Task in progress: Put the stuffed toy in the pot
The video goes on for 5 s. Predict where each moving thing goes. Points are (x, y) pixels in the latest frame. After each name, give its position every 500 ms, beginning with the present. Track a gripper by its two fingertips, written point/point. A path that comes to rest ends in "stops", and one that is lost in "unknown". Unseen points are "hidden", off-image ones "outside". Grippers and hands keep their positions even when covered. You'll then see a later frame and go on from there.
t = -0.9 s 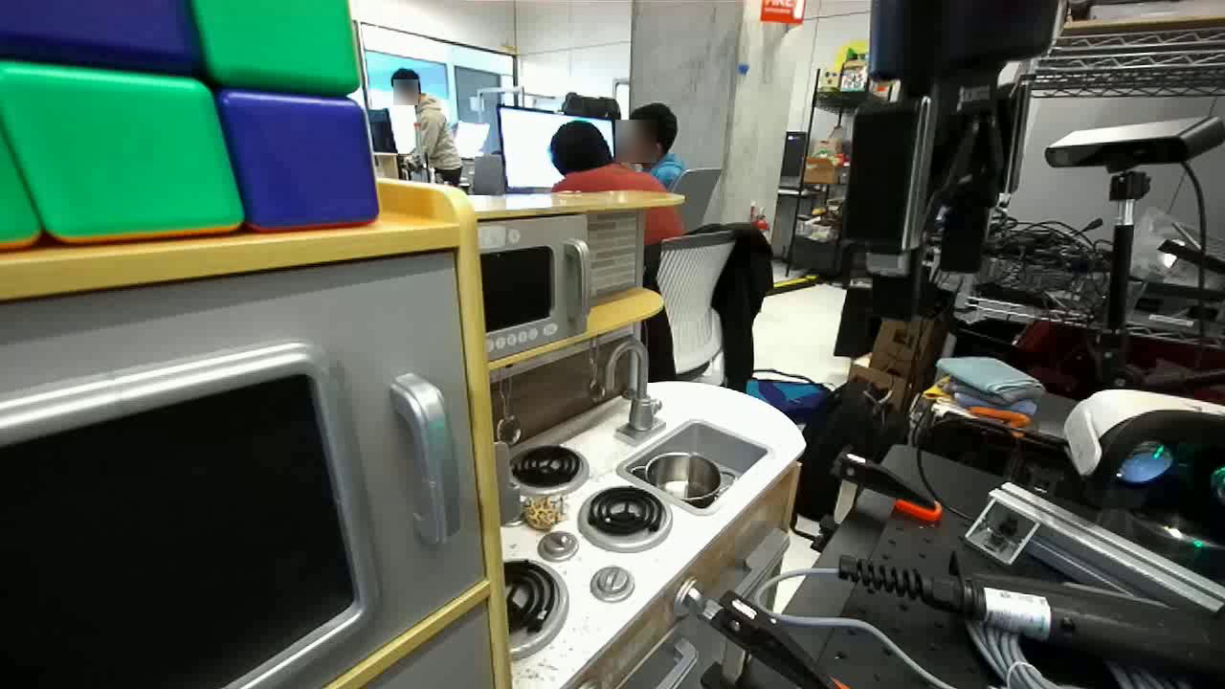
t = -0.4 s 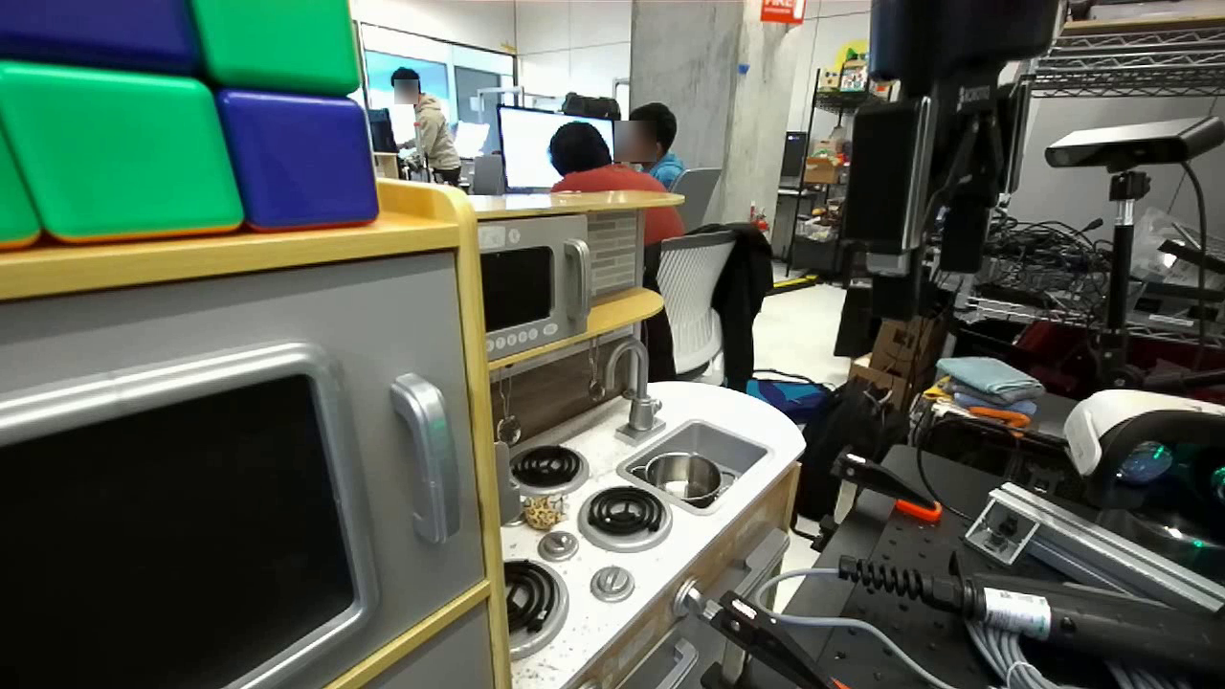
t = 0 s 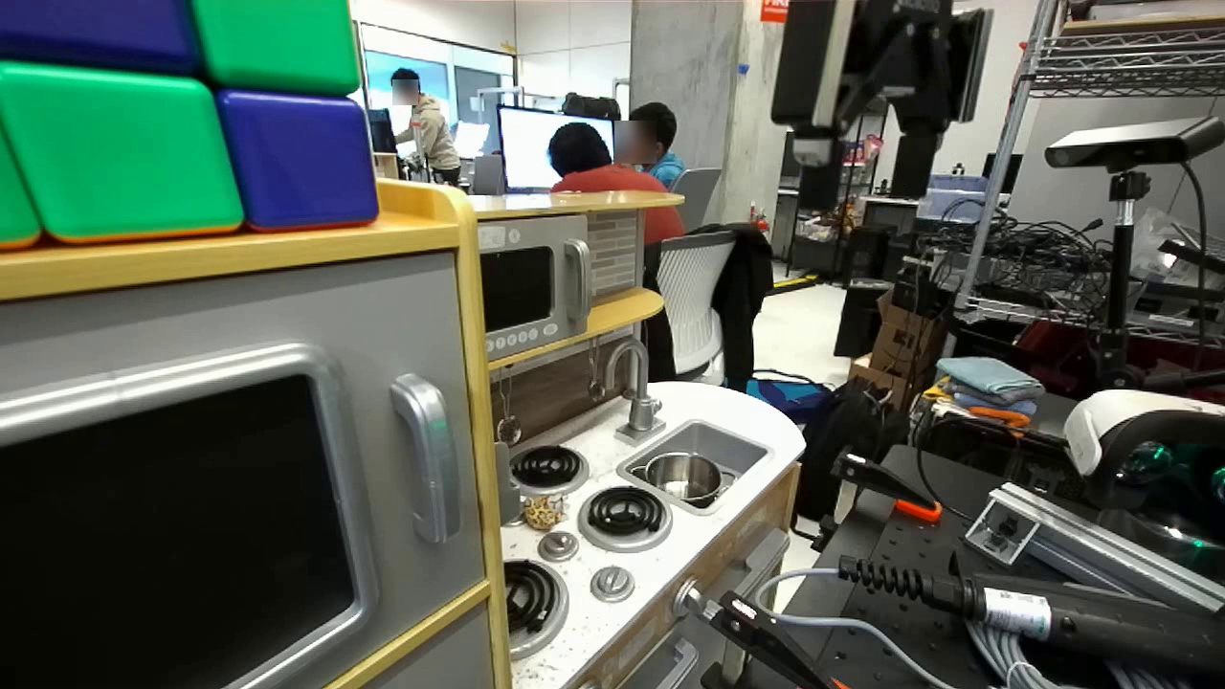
gripper: (907, 198)/(825, 214) (759, 194)/(665, 185) (701, 239)/(610, 230) (708, 262)/(620, 257) (696, 344)/(621, 348) (633, 385)/(565, 385) (614, 417)/(550, 418) (639, 427)/(578, 437) (654, 442)/(594, 459) (618, 457)/(560, 467) (581, 501)/(521, 508)

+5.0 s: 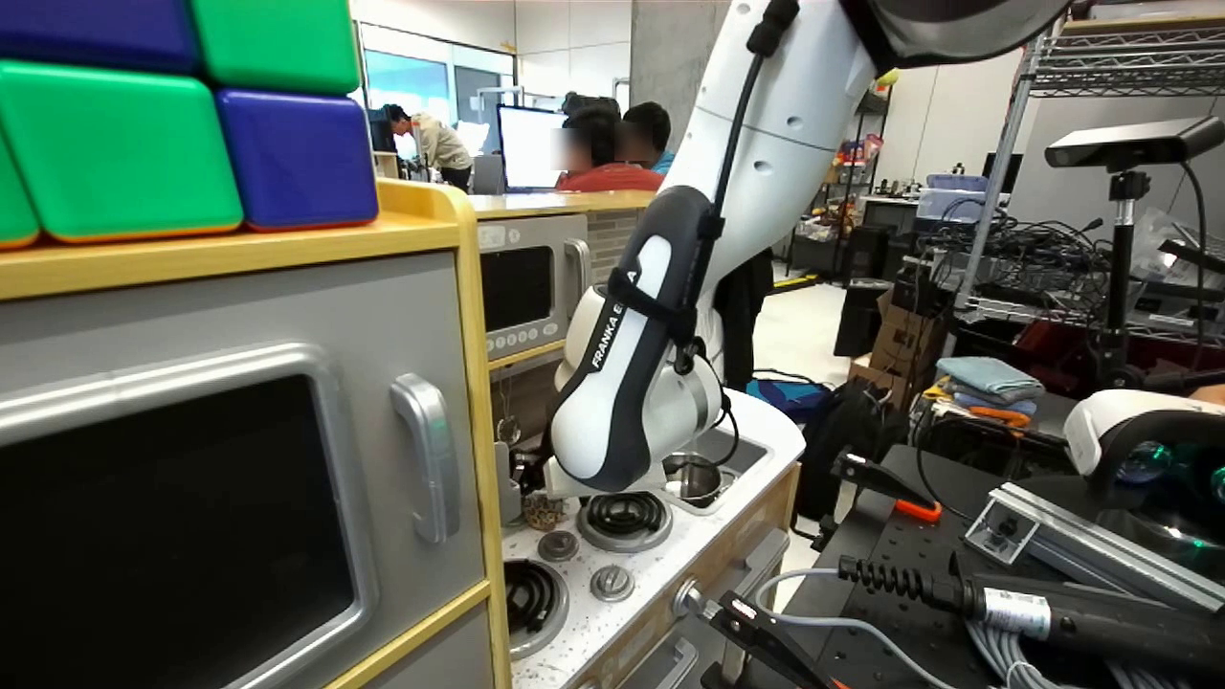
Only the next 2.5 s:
small leopard-print stuffed toy: (544, 511) (544, 511) (557, 495) (590, 457) (639, 437) (668, 441)
gripper: (581, 501)/(521, 508) (566, 508)/(514, 513) (550, 511)/(530, 511) (568, 468)/(557, 467) (650, 436)/(640, 435) (678, 447)/(668, 446)

